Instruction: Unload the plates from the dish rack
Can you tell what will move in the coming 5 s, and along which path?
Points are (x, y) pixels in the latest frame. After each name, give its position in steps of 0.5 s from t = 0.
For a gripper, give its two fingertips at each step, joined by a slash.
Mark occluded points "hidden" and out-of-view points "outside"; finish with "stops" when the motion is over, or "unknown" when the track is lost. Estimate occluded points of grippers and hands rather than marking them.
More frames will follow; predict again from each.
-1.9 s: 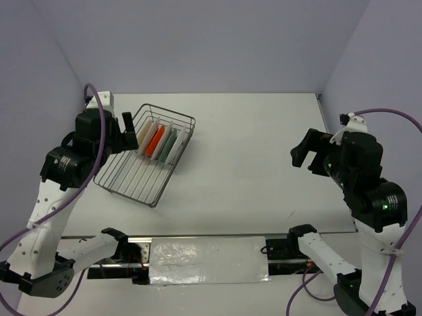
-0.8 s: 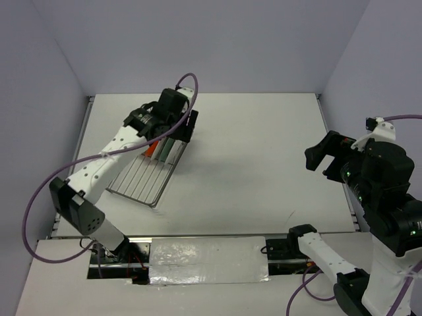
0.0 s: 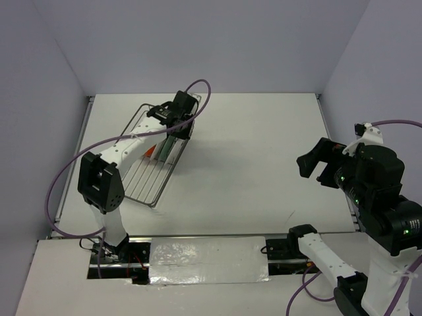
white plate with red characters: (176, 145) hidden (222, 141) (239, 137) (256, 136) (256, 132) stops
white plate with dark rim: (162, 141) (161, 140) (161, 140) (161, 140) (161, 140) (161, 140) (161, 140) (161, 140) (160, 140) (164, 139) (197, 133)
robot's left gripper: (182, 135)/(184, 135) (197, 113)/(198, 114) (224, 155)/(224, 156) (238, 162)/(238, 164) (199, 124)/(219, 142) (160, 121)/(184, 128) (163, 130)/(178, 134) (160, 131)/(173, 134) (159, 130)/(166, 132) (163, 128)/(165, 128) (184, 110)/(185, 111)
robot's right gripper: (299, 156)/(325, 163) (290, 142)/(313, 154) (257, 114)/(270, 132) (243, 143)/(243, 143) (267, 135)/(268, 135) (264, 127)/(274, 136) (266, 134)/(285, 145) (255, 146)/(276, 154) (250, 149)/(270, 156) (248, 146)/(269, 154) (243, 114)/(261, 128)

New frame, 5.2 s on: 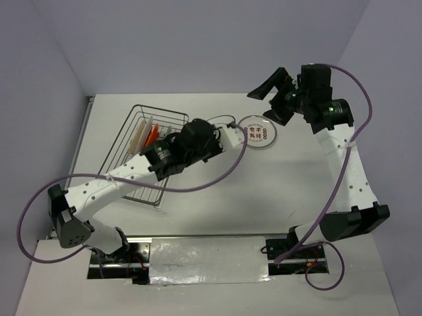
white plate with dark rim: (213, 130) (218, 128) (239, 130) (262, 132) (258, 131) (253, 129) stops
white plate with orange sunburst: (144, 136) (144, 136) (144, 136) (144, 136) (144, 136) (144, 136) (144, 136) (143, 128) (154, 111) (201, 106) (224, 114)
robot's left gripper: (216, 140)/(217, 141) (221, 144)/(222, 145) (195, 119)/(212, 139) (129, 114)/(156, 115) (127, 126)/(153, 126) (136, 126)/(157, 126) (140, 130)/(149, 130) (146, 128)/(147, 128) (152, 96)/(153, 97) (206, 124)/(206, 125) (218, 133)/(219, 137)
robot's right gripper: (248, 95)/(263, 113) (227, 122)/(235, 131) (257, 122)/(258, 123) (270, 125)/(274, 129) (261, 137)/(274, 143) (275, 124)/(292, 130) (253, 135)/(272, 138) (255, 134)/(274, 137) (249, 109)/(268, 117) (244, 84)/(258, 100) (227, 117)/(227, 117)

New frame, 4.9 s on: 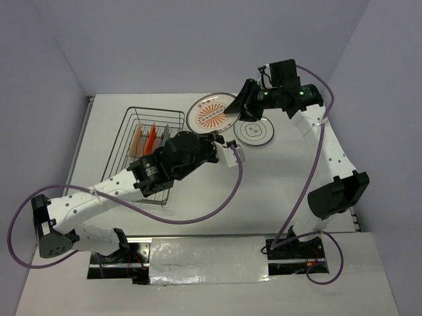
white plate with orange sunburst: (214, 114) (254, 113) (259, 125) (252, 128) stops
teal patterned plate: (164, 142) hidden (164, 142) (164, 142) (164, 142) (163, 142) (163, 137) (169, 119) (200, 125) (245, 116) (259, 131)
robot's left gripper: (218, 132)/(218, 133) (184, 106)/(202, 124) (140, 126)/(165, 132) (137, 135)/(162, 137) (149, 139)/(168, 140) (162, 138)/(168, 138) (167, 134)/(168, 134) (182, 122)/(183, 123) (206, 138)/(206, 140) (181, 118)/(198, 138) (130, 122)/(155, 125)
robot's right gripper: (225, 112)/(231, 117) (261, 118)/(262, 118) (265, 123)/(273, 130) (256, 138)/(271, 143) (261, 117)/(279, 122) (253, 130)/(272, 134) (254, 123)/(273, 127) (234, 91)/(253, 104) (209, 118)/(223, 128) (242, 115)/(244, 116) (262, 127)/(268, 131)

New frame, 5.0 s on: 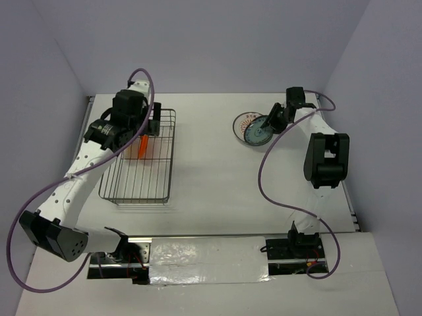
robot's left gripper: (130, 122)/(155, 125) (126, 132)/(150, 131) (128, 138)/(152, 137) (131, 142)/(154, 141) (129, 145)/(152, 145) (129, 148)/(152, 149) (128, 150)/(152, 152) (128, 150)/(152, 152) (130, 153)/(153, 154) stops
robot's right gripper: (262, 127)/(268, 131) (259, 138)/(273, 144) (265, 139)/(276, 145) (264, 130)/(273, 135) (266, 128)/(274, 132) (271, 133)/(280, 138) (272, 133)/(274, 134) (276, 132)/(280, 135) (271, 132)/(277, 135) (269, 135)/(274, 139) (268, 134)/(274, 137)

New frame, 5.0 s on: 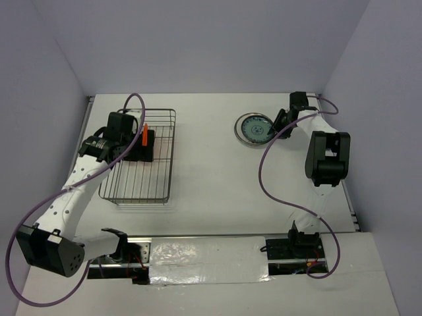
teal patterned plate: (257, 130) (257, 130) (255, 129) (253, 128) (254, 123) (243, 141) (231, 164) (224, 176) stops
orange plate: (143, 141) (143, 141) (143, 141) (143, 141) (143, 141) (143, 141) (143, 141) (143, 141) (145, 140) (163, 109) (215, 137)
robot's left gripper: (128, 154)/(152, 156) (128, 154)/(151, 155) (128, 155)/(151, 157) (127, 156)/(151, 158) (127, 156)/(150, 157) (126, 148)/(150, 149) (126, 142)/(150, 142) (139, 135)/(155, 135) (149, 132)/(151, 132) (181, 105)/(183, 106) (224, 157)/(224, 159)
robot's right gripper: (268, 134)/(274, 137) (268, 134)/(273, 137) (266, 133)/(272, 137) (266, 135)/(268, 136) (268, 130)/(268, 130) (256, 130)/(256, 130) (236, 173)/(245, 178) (239, 150)/(254, 155) (239, 154)/(256, 158) (247, 107)/(263, 122) (236, 122)/(249, 137)

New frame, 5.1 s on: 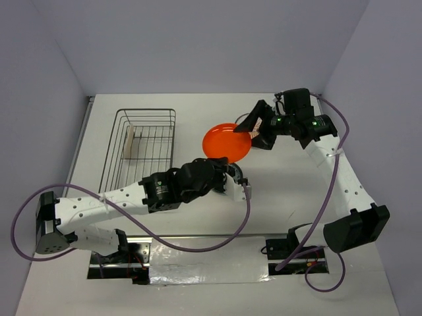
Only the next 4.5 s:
orange plate: (227, 143) (232, 153) (231, 167) (221, 176) stops
cream plate with dark patch: (129, 142) hidden (129, 142) (129, 142) (129, 142) (130, 135) (157, 131) (216, 141) (231, 153) (236, 165)
robot's left gripper: (227, 159)/(227, 160) (199, 132)/(211, 154) (105, 130)/(130, 125) (114, 140)/(137, 135) (124, 141)/(140, 138) (132, 138)/(135, 138) (140, 97)/(142, 98) (216, 158)/(216, 160) (222, 161)/(221, 170) (148, 120)/(172, 130)
robot's right gripper: (235, 130)/(247, 142) (247, 141)/(248, 141) (241, 162)/(244, 163) (235, 174)/(251, 175) (241, 157)/(261, 158) (239, 162)/(259, 163) (237, 139)/(257, 147) (249, 106)/(264, 120) (239, 149)/(239, 149) (245, 169)/(246, 169)

